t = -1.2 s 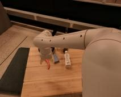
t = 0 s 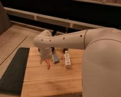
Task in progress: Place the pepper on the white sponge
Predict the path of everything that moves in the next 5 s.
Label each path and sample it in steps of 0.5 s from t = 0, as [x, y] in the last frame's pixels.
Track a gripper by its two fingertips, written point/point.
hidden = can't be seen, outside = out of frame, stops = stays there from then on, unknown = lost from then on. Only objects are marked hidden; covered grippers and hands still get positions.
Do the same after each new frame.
red chili pepper: [48, 63] [48, 63] [48, 63] [48, 63] [48, 63] [48, 63] [48, 63] [48, 63] [48, 63] [48, 64] [48, 60]
robot's right gripper: [43, 64]/[54, 63] [43, 64]/[54, 63] [42, 62]/[54, 61] [42, 59]/[53, 56] [42, 60]/[53, 57] [43, 62]/[54, 58] [43, 63]/[53, 60] [44, 65]/[53, 62] [44, 65]/[52, 62] [47, 63]/[49, 62] [47, 59]/[48, 59]

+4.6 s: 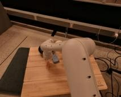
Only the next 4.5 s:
red chili pepper: [48, 64] [48, 59] [53, 60] [57, 61] [58, 60] [59, 60] [58, 59] [57, 59] [56, 59] [56, 59]
robot's right gripper: [47, 62]/[48, 62] [48, 58]/[49, 58] [53, 58]/[54, 58] [57, 60]/[58, 60] [59, 59]/[59, 59] [58, 59]/[59, 59] [57, 57]/[58, 57] [56, 57]/[56, 57] [53, 58]/[59, 57] [51, 58]/[60, 56]

